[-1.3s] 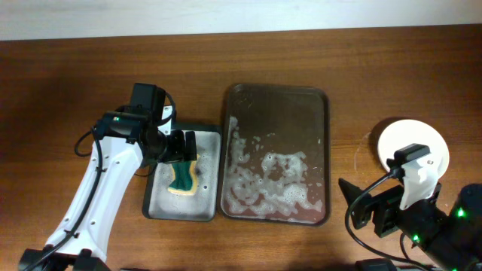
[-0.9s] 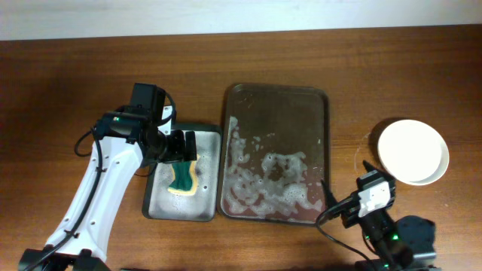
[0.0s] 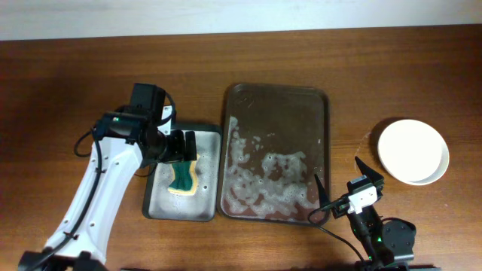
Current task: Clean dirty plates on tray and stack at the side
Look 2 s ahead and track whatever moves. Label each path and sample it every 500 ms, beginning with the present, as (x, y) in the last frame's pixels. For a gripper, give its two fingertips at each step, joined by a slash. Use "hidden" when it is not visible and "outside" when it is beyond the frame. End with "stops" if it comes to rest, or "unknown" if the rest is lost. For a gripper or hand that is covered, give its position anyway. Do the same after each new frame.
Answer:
robot's left gripper: (158, 155)/(195, 150) (137, 156)/(178, 155) (132, 172)/(170, 171) stops

